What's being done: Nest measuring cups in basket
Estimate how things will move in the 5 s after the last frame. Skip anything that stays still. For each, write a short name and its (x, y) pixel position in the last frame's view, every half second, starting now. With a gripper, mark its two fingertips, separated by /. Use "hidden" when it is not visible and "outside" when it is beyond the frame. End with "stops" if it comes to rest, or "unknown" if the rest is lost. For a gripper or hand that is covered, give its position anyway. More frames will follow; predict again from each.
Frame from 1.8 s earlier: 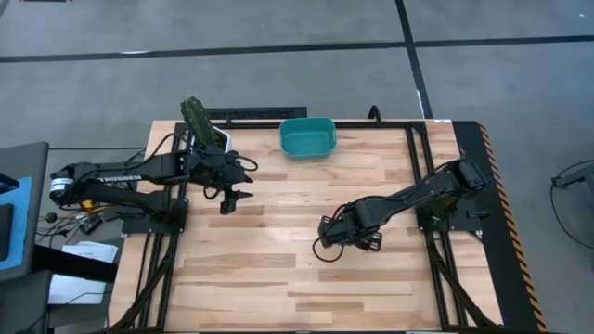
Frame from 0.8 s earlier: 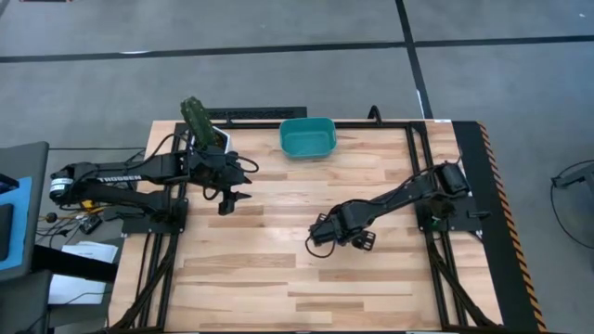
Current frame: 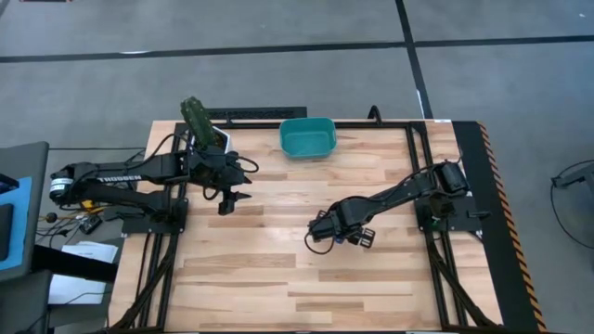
stack of colorful measuring cups: (334, 228) (335, 228) (336, 228) (336, 228) (335, 222) (329, 200) (322, 156) (317, 151) (311, 145) (307, 141) (307, 142)
robot's left gripper: (252, 183)/(252, 196) (252, 183)/(252, 196) (252, 183)/(252, 196) (252, 183)/(252, 196) (252, 183)/(252, 196) (252, 184)/(251, 196) (250, 174)/(252, 186) (251, 160)/(255, 169) (257, 160)/(262, 169) stops
robot's right gripper: (338, 230)/(350, 236) (340, 231)/(350, 236) (341, 232)/(349, 236) (341, 232)/(349, 236) (339, 227)/(348, 229) (328, 207)/(337, 209) (318, 165)/(327, 166) (315, 135)/(323, 135) (307, 146)/(315, 146) (308, 151)/(316, 150) (309, 151)/(318, 150)

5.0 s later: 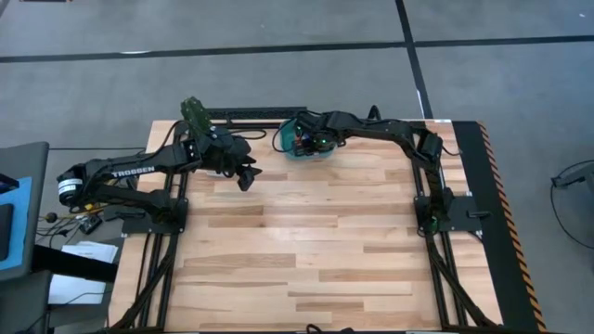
robot's left gripper: (257, 162)/(262, 170) (257, 162)/(262, 171) (250, 149)/(255, 158) (232, 144)/(232, 145) (248, 170)/(249, 171) (242, 183)/(242, 184) (234, 188)/(234, 189) (226, 190)/(226, 190) (228, 194)/(228, 194) (234, 197)/(234, 197) (234, 198)/(234, 198)
robot's right gripper: (309, 151)/(318, 150) (308, 153)/(319, 151) (310, 143)/(323, 139) (305, 135)/(310, 129) (346, 162)/(346, 161) (373, 180)/(373, 180) (384, 182)/(384, 182) (386, 189)/(386, 188) (379, 197)/(379, 197) (374, 201)/(374, 201) (374, 203)/(373, 200)

